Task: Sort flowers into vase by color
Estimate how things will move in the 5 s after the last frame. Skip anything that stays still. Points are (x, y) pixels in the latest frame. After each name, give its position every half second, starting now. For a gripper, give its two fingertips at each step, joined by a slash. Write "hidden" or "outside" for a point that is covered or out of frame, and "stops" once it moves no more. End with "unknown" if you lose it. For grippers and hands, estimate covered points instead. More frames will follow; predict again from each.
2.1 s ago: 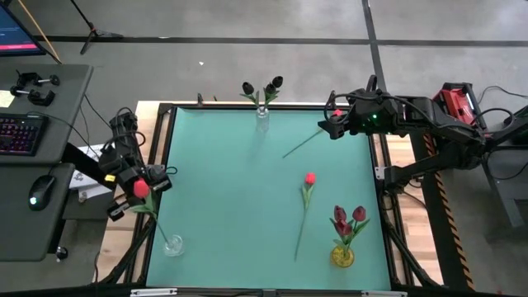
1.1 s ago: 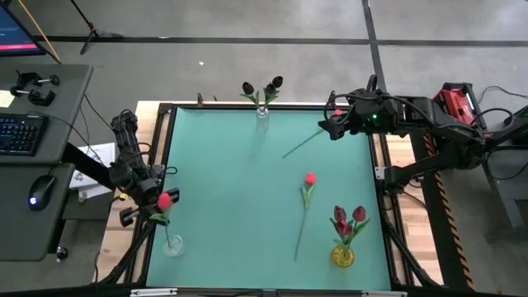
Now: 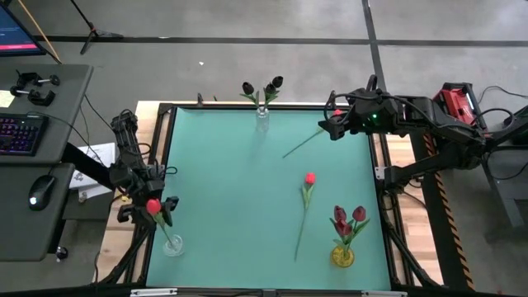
red tulip: (306, 203) (306, 203) (306, 203) (306, 203) (306, 203) (306, 203) (306, 203) (293, 201) (251, 193) (203, 201) (180, 230)
robot's left gripper: (170, 227)/(155, 231) (171, 207)/(155, 213) (165, 182)/(150, 191) (169, 124)/(167, 130) (174, 137)/(173, 142) (174, 135)/(172, 141) (174, 133)/(170, 137) (176, 138)/(171, 141) (174, 142)/(166, 147) stops
robot's right gripper: (319, 123)/(334, 118) (319, 123)/(334, 117) (319, 123)/(334, 117) (311, 121)/(327, 117) (302, 174)/(316, 162) (304, 193)/(319, 192) (297, 192)/(312, 190) (300, 195)/(307, 193) (236, 171)/(236, 171) (191, 191)/(191, 191) (176, 229)/(176, 229)

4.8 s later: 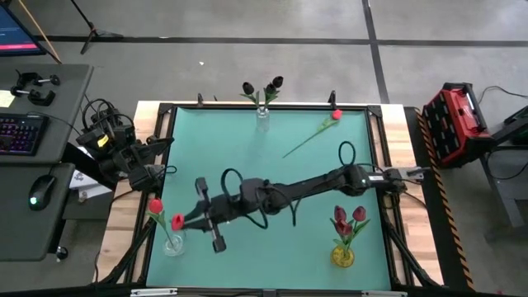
red tulip: (180, 229) (180, 233) (181, 232) (183, 234) (184, 234) (186, 221) (210, 206) (247, 190) (258, 191) (261, 194) (263, 196)
robot's left gripper: (173, 140)/(166, 145) (175, 137)/(169, 141) (175, 136)/(171, 139) (175, 135)/(172, 139) (175, 136)/(172, 138) (176, 137)/(171, 140) (168, 134)/(163, 139) (170, 141)/(167, 148) (158, 126)/(158, 126) (119, 165)/(119, 165) (146, 248)/(146, 248)
robot's right gripper: (174, 226)/(174, 226) (176, 230)/(176, 230) (181, 228)/(181, 228) (182, 231)/(182, 231) (183, 237)/(183, 237) (188, 228)/(188, 228) (186, 197)/(186, 197) (238, 188)/(238, 188) (249, 200)/(249, 200) stops

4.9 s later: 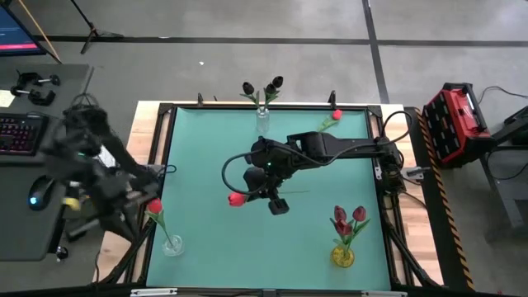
red tulip: (158, 219) (158, 219) (158, 219) (158, 219) (158, 219) (158, 219) (159, 219) (164, 214) (171, 208) stops
red tulip: (262, 196) (266, 196) (267, 196) (268, 196) (268, 196) (268, 196) (268, 196) (268, 197) (267, 198) (263, 199) (242, 204)
clear glass vase: (173, 246) (173, 246) (173, 246) (173, 246) (173, 246) (173, 246) (174, 246) (181, 241) (191, 234) stops
robot's left gripper: (140, 241)/(140, 241) (126, 253)/(126, 253) (101, 276)/(101, 276) (129, 267)/(129, 267) (143, 256)/(143, 256) (153, 260)/(153, 260) (159, 255)/(159, 255) (172, 249)/(172, 249) (180, 247)/(180, 247) (150, 269)/(150, 269) (158, 177)/(158, 177)
robot's right gripper: (248, 199)/(248, 199) (253, 200)/(253, 200) (255, 200)/(255, 200) (255, 200)/(255, 200) (255, 200)/(255, 200) (255, 201)/(255, 201) (255, 201)/(255, 201) (255, 201)/(255, 201) (256, 203)/(256, 203) (254, 203)/(254, 203) (233, 202)/(233, 202)

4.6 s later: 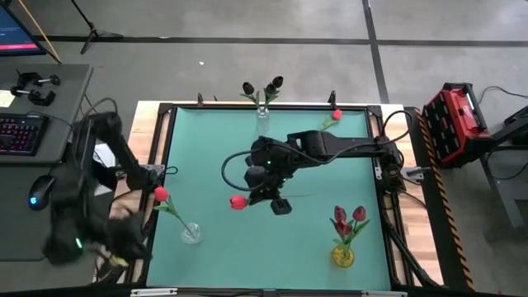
red tulip: (262, 199) (237, 206) (211, 213) (185, 219) (183, 220) (185, 217) (190, 217) (195, 216) stops
robot's left gripper: (152, 260)/(152, 260) (155, 159)/(155, 159) (142, 140)/(142, 140) (145, 136)/(145, 136) (145, 138)/(145, 138) (147, 136)/(147, 136) (147, 136)/(147, 136) (146, 136)/(146, 136) (150, 132)/(150, 132) (145, 121)/(145, 121) (132, 167)/(132, 167)
robot's right gripper: (250, 203)/(250, 203) (221, 205)/(221, 205) (183, 219)/(183, 219) (178, 219)/(178, 219) (176, 221)/(176, 221) (176, 217)/(174, 207) (186, 216)/(180, 204) (192, 191)/(183, 180) (227, 185)/(229, 173) (279, 180)/(291, 163) (273, 151)/(280, 138)

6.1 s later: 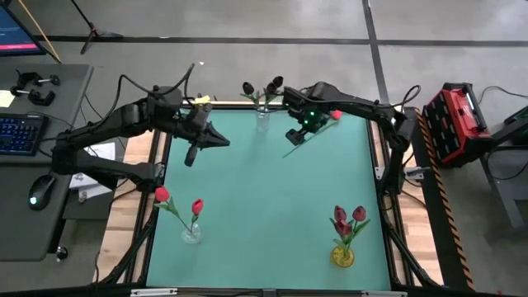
red tulip: (320, 130) (320, 130) (320, 130) (319, 122) (319, 114) (295, 128) (256, 158) (223, 186) (209, 206) (196, 226) (188, 231)
robot's left gripper: (230, 143)/(230, 143) (234, 137)/(234, 137) (235, 138)/(235, 138) (235, 137)/(235, 137) (227, 128)/(227, 128) (196, 116)/(196, 116) (205, 122)/(205, 122) (192, 123)/(192, 123) (189, 109)/(189, 109) (187, 105)/(187, 105) (187, 104)/(187, 104)
robot's right gripper: (297, 142)/(311, 132) (309, 118)/(321, 120) (323, 119)/(333, 125) (325, 126)/(333, 131) (327, 119)/(327, 119) (291, 95)/(291, 95) (261, 143)/(261, 143) (216, 181)/(216, 181) (215, 220)/(215, 220) (195, 235)/(195, 235) (180, 235)/(180, 235)

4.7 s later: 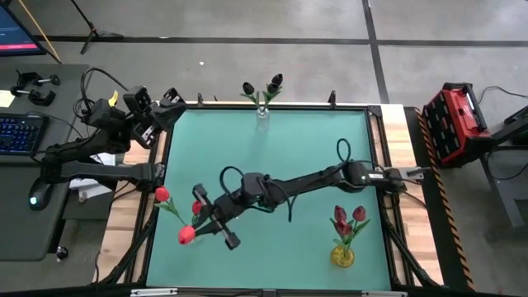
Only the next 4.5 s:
red tulip: (191, 233) (187, 230) (184, 226) (180, 223) (179, 220) (177, 217) (172, 215) (166, 218) (164, 223) (164, 223)
robot's left gripper: (187, 105)/(187, 105) (187, 104)/(187, 104) (188, 102)/(188, 102) (188, 102)/(188, 102) (188, 102)/(188, 102) (188, 99)/(188, 99) (188, 99)/(188, 99) (184, 98)/(184, 98) (174, 95)/(174, 95) (173, 92)/(173, 92)
robot's right gripper: (186, 237)/(186, 237) (178, 231)/(178, 231) (175, 226)/(175, 226) (175, 222)/(175, 222) (173, 218)/(173, 218) (173, 217)/(172, 213) (174, 222)/(169, 201) (177, 212)/(169, 190) (190, 205)/(176, 190) (205, 190)/(200, 187)

